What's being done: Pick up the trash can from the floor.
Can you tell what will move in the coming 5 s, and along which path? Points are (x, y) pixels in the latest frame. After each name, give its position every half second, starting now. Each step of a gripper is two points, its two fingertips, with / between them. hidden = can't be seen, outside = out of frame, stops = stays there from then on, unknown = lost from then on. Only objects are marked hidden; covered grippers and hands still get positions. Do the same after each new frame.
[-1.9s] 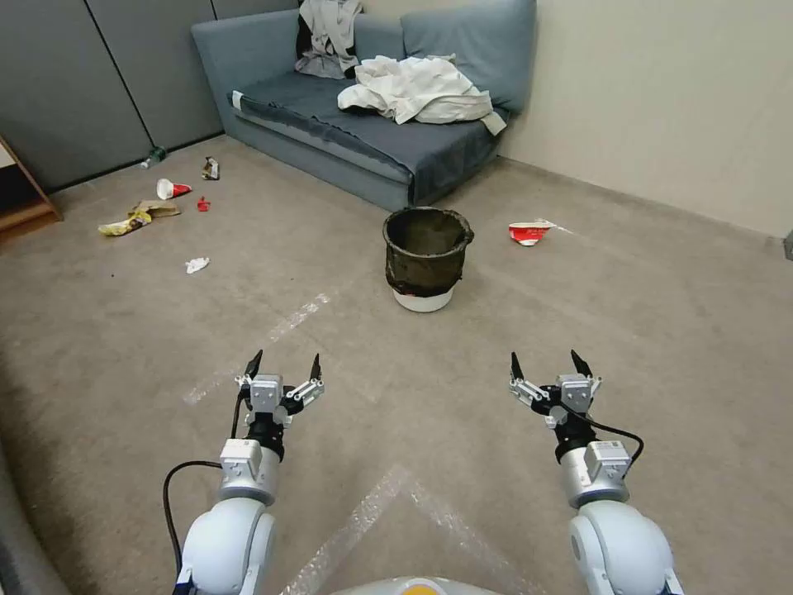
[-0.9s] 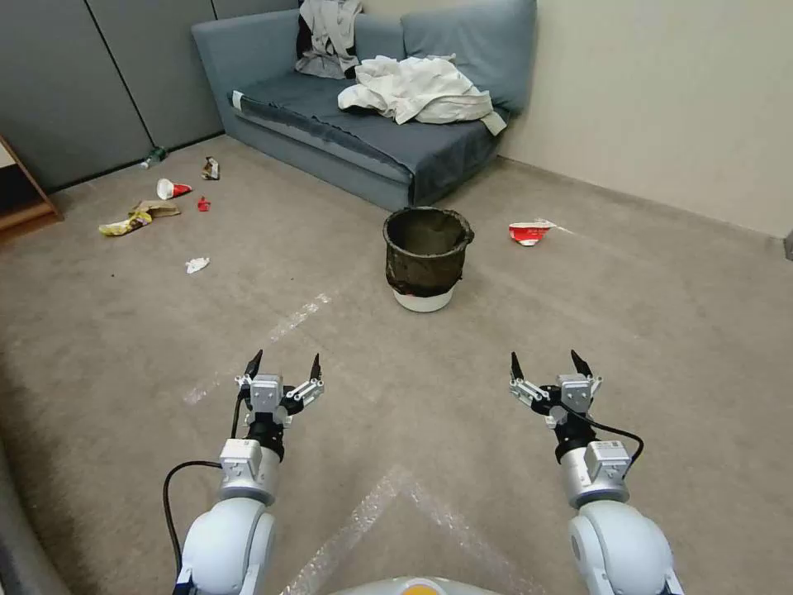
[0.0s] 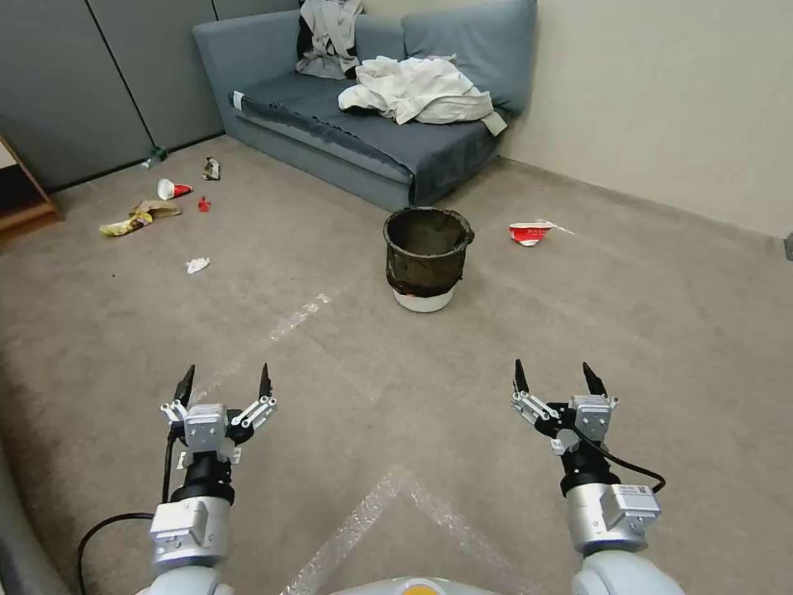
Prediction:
trash can with black liner: (426, 259) (426, 259) (421, 259) (407, 259) (394, 259) (385, 260) (380, 264) (378, 275) (376, 292) (375, 309) (373, 332)
robot's left gripper: (196, 366)/(269, 363) (201, 361)/(272, 360) (201, 357)/(273, 358) (205, 356)/(276, 357) (207, 358)/(278, 358) (206, 356)/(277, 355) (202, 347)/(274, 346) (202, 339)/(273, 338) stops

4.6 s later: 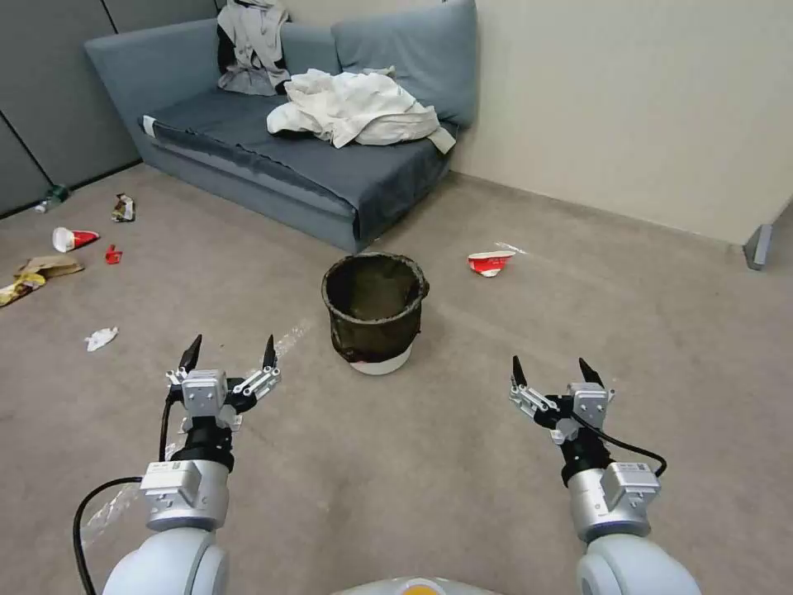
trash can with black liner: (374, 312) (373, 337) (370, 362) (369, 390) (369, 399) stops
robot's left gripper: (202, 337)/(274, 336) (202, 338)/(274, 337) (204, 338)/(275, 337) (205, 340)/(276, 339) (218, 343)/(283, 342) (244, 336)/(302, 335) (276, 330)/(330, 331) (289, 353)/(340, 356) (294, 364)/(343, 365) (295, 373)/(343, 372) (289, 380)/(337, 378)

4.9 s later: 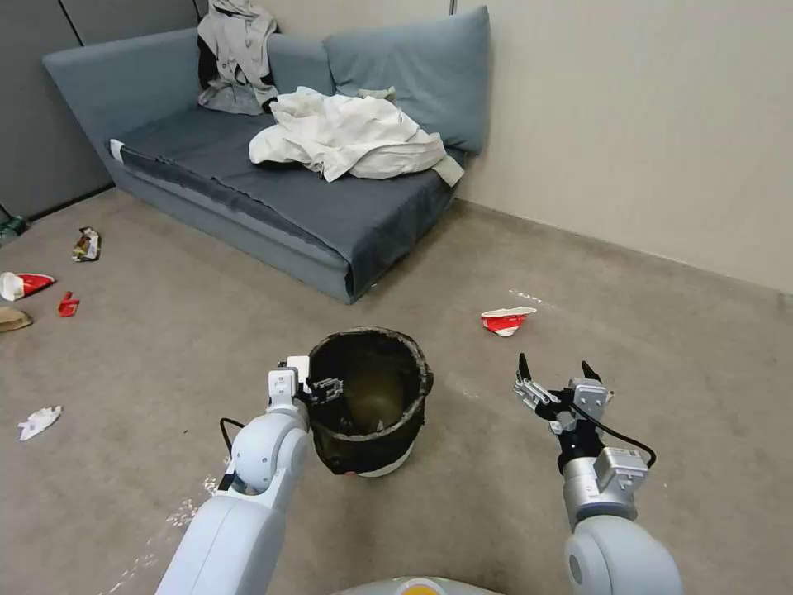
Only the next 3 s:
trash can with black liner: (365, 400) (362, 403) (367, 403) (370, 400) (368, 387) (369, 372) (369, 372)
robot's left gripper: (290, 378)/(338, 376) (294, 382)/(332, 380) (310, 380)/(322, 379) (314, 376)/(316, 376) (308, 355)/(310, 355) (306, 346)/(308, 345) (300, 345)/(303, 344)

